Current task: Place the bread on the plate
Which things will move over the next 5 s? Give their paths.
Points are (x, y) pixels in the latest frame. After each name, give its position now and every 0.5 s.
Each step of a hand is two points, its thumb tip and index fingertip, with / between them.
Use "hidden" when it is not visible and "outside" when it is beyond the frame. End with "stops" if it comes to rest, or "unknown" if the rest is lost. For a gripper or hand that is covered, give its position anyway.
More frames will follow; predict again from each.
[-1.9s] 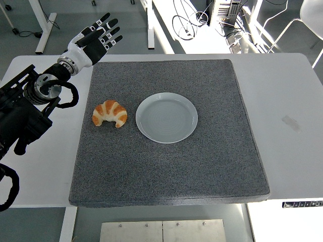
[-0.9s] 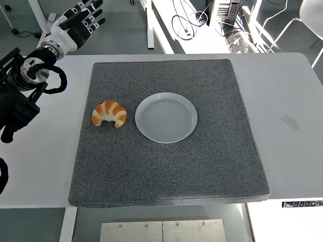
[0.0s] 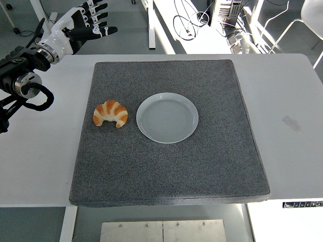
croissant: (110, 112) (110, 112) (110, 112) (110, 112) (110, 112) (110, 112) (110, 112) (109, 112) (109, 106) (105, 81) (110, 61)
black and white robot hand: (117, 30)/(102, 0) (107, 58)/(112, 14) (95, 88)/(110, 46) (90, 111)/(110, 72) (91, 123)/(109, 86) (96, 129)/(113, 92) (104, 125)/(119, 89) (108, 123)/(119, 99) (111, 115)/(120, 99) (106, 90)/(116, 74) (111, 72)/(122, 54)

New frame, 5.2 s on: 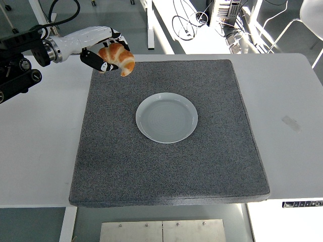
croissant: (117, 57) (142, 62) (178, 86) (179, 101) (163, 103) (161, 107) (162, 107) (165, 104) (167, 107) stops
black and white robot hand: (118, 68)/(129, 50) (142, 72)/(155, 55) (177, 95)/(192, 80) (178, 109)/(192, 96) (163, 111)/(176, 98) (161, 115)/(174, 102) (162, 115)/(176, 97) (164, 111)/(181, 86) (166, 109)/(183, 72) (181, 60)/(185, 13) (131, 21)/(115, 0)

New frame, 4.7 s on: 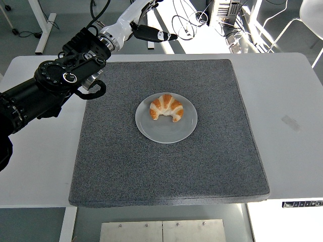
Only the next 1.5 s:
black and white robot hand: (177, 37)/(166, 0) (99, 10)/(81, 0) (78, 4)/(61, 1) (96, 15)/(85, 8)

